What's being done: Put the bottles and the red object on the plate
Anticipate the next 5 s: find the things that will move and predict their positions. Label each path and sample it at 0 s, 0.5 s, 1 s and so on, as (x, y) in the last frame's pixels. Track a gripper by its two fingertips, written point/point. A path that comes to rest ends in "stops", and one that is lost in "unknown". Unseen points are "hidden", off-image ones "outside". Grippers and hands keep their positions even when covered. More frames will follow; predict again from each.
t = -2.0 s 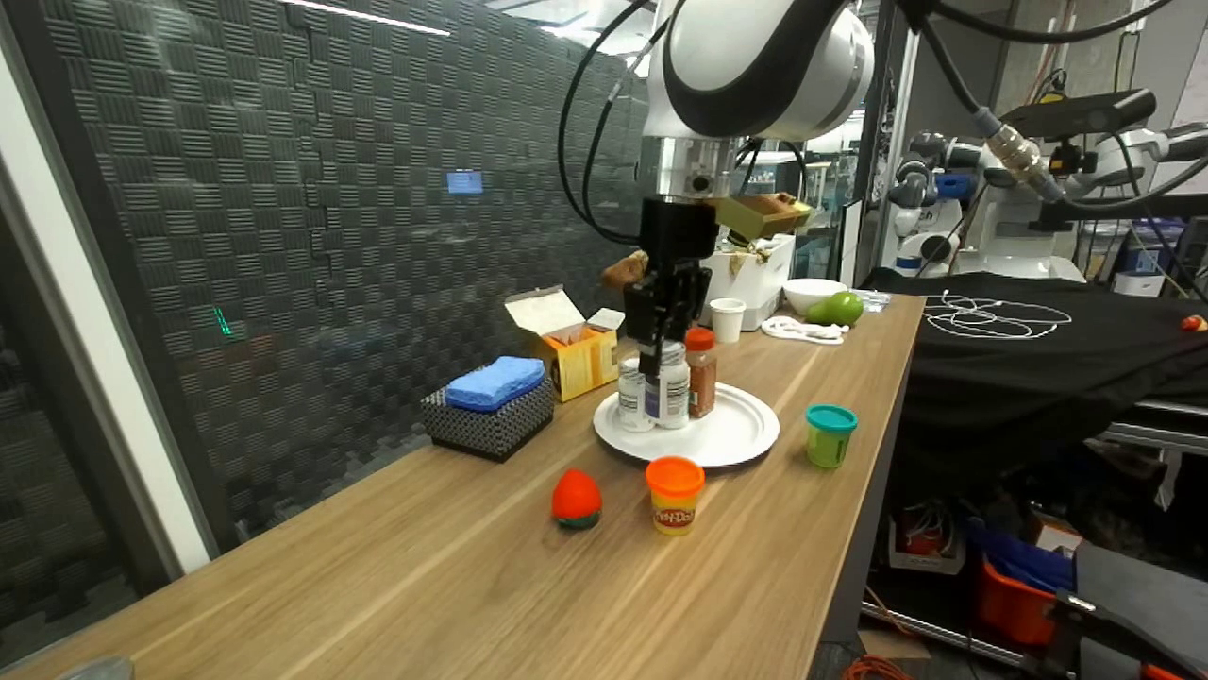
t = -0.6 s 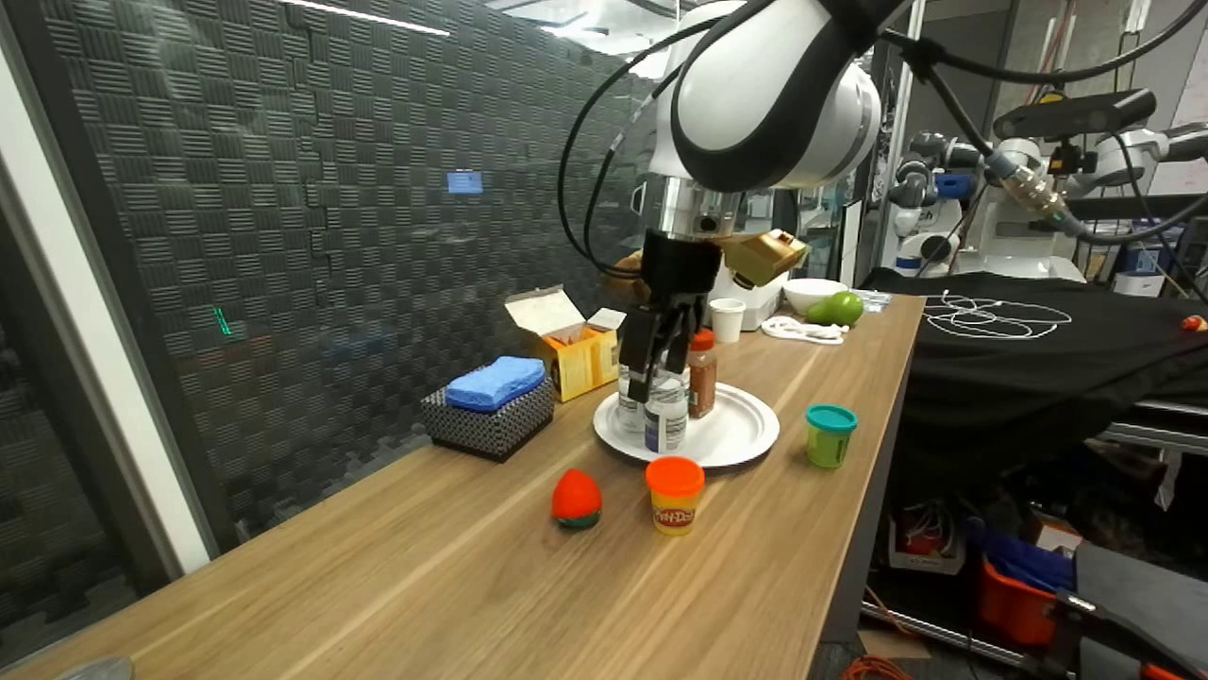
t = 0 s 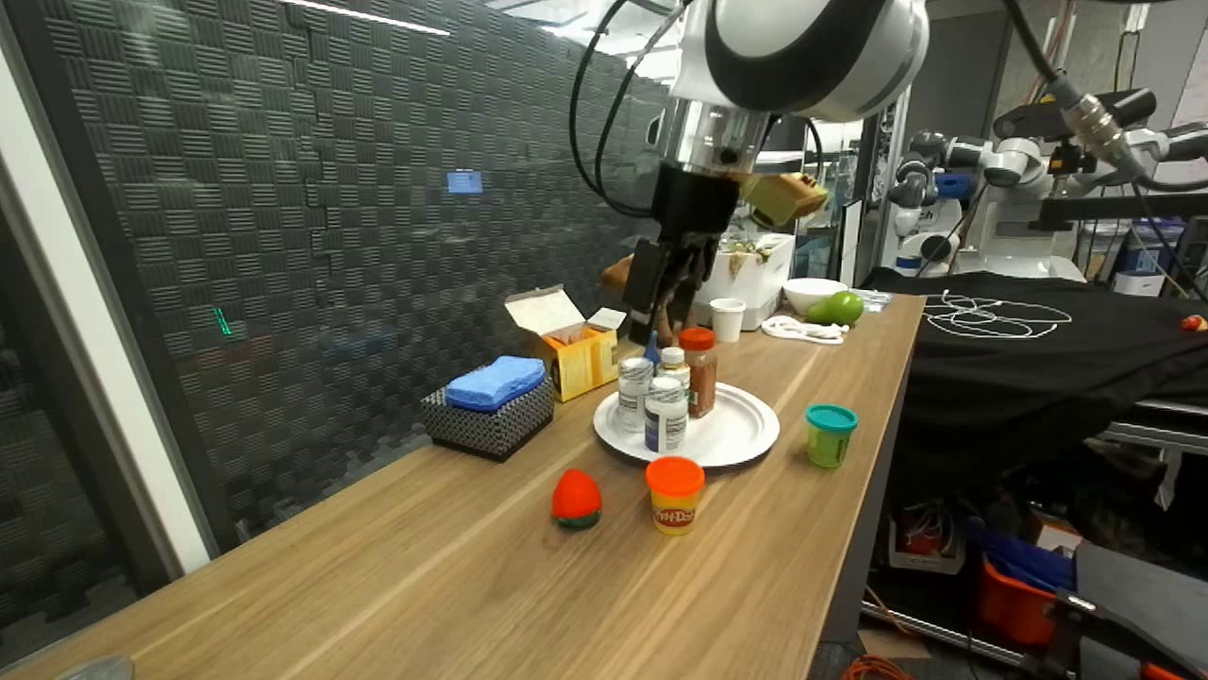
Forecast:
green tub with teal lid: (829, 436) (829, 436) (829, 436) (829, 436) (829, 436) (829, 436) (834, 433) (838, 425) (808, 392) (763, 383) (743, 399)
gripper: (676, 321)/(641, 343) (749, 254)/(701, 267) (812, 283)/(760, 297) (819, 292)/(766, 307) (837, 320)/(786, 340) (858, 378)/(809, 404) (857, 415)/(815, 441) (843, 428)/(821, 442) (819, 397)/(797, 411) (762, 378)/(741, 393) (747, 404)/(729, 420)

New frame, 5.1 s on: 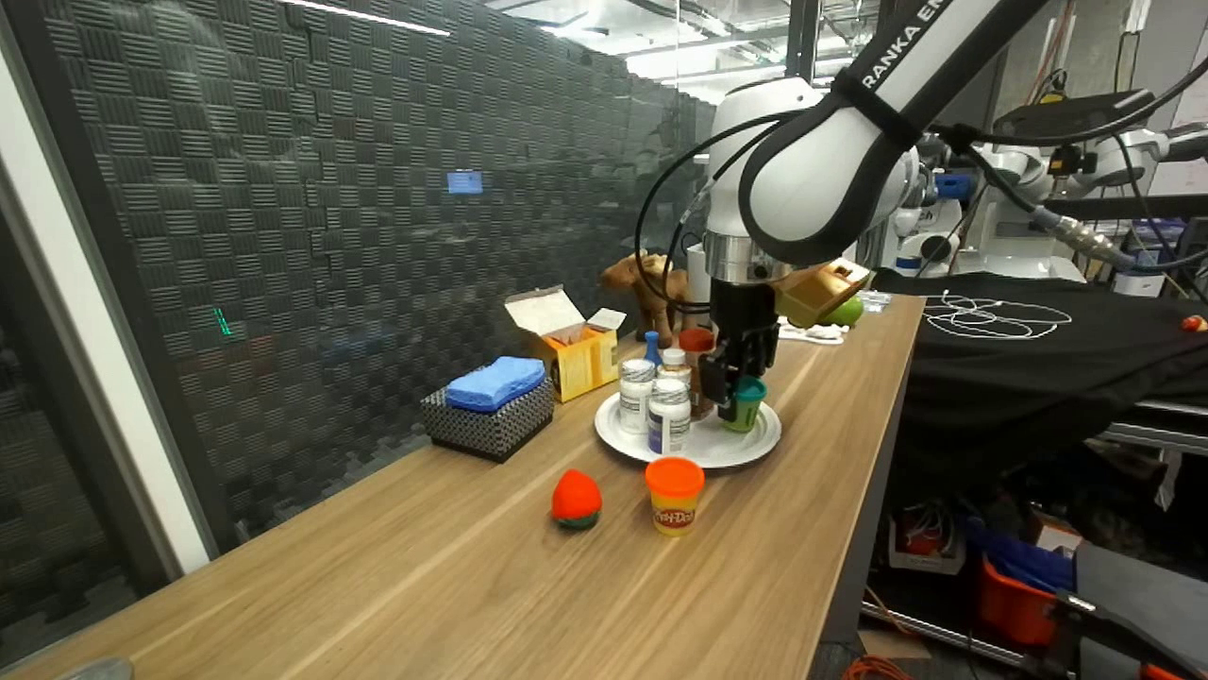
yellow Play-Doh tub with orange lid: (674, 495) (674, 495) (674, 495) (674, 495) (674, 495) (675, 493) (689, 478) (710, 456) (720, 435) (722, 415) (718, 407)
gripper: (745, 405)/(727, 420) (746, 396)/(721, 419) (768, 374)/(738, 408) (783, 387)/(757, 428) (740, 438)/(716, 490) (701, 474)/(677, 533) (688, 494)/(673, 530) (706, 471)/(695, 503) (742, 430)/(726, 456) (745, 406)/(726, 426) (729, 411)/(708, 427)

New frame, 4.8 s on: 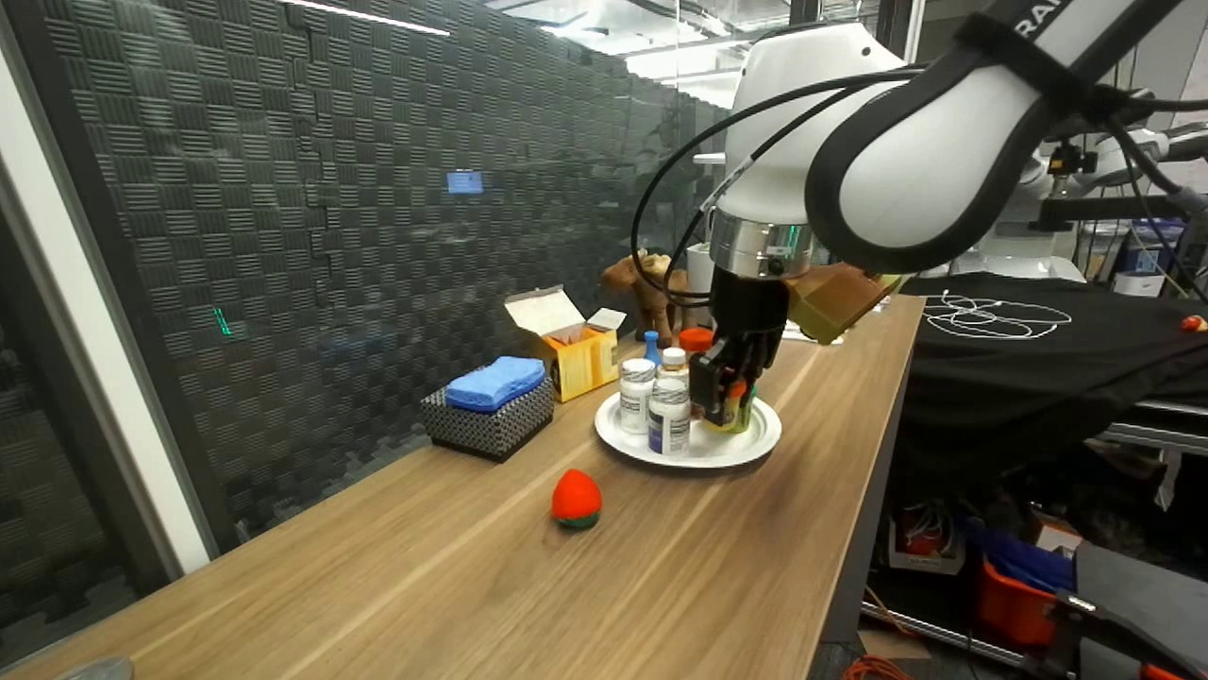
red toy strawberry: (576, 499) (576, 499) (576, 499) (576, 499) (576, 499) (577, 499) (578, 499) (577, 500) (584, 458) (664, 370) (759, 349)
gripper: (735, 406)/(714, 423) (729, 414)/(707, 431) (737, 392)/(694, 424) (739, 385)/(697, 419) (724, 387)/(682, 427) (681, 421)/(628, 471) (625, 471)/(571, 524) (596, 503)/(560, 542) (588, 466)/(561, 494) (673, 373)/(642, 394) (775, 352)/(742, 366)

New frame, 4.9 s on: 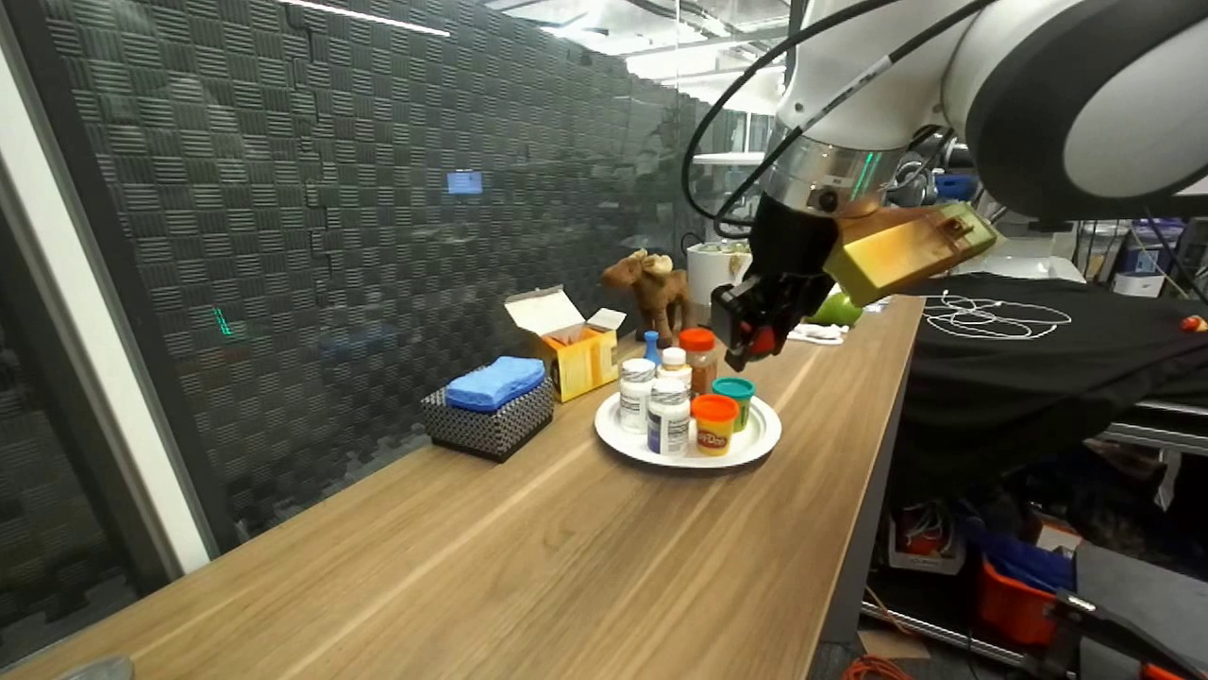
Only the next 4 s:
red toy strawberry: (753, 344) (792, 385) (780, 414) (761, 411) (751, 417) (742, 427) stops
gripper: (765, 349)/(733, 364) (807, 393)/(776, 407) (794, 423)/(765, 436) (771, 417)/(743, 430) (767, 426)/(740, 438) (773, 413)/(728, 435) (787, 397)/(736, 421) (847, 364)/(799, 393) (936, 296)/(900, 332)

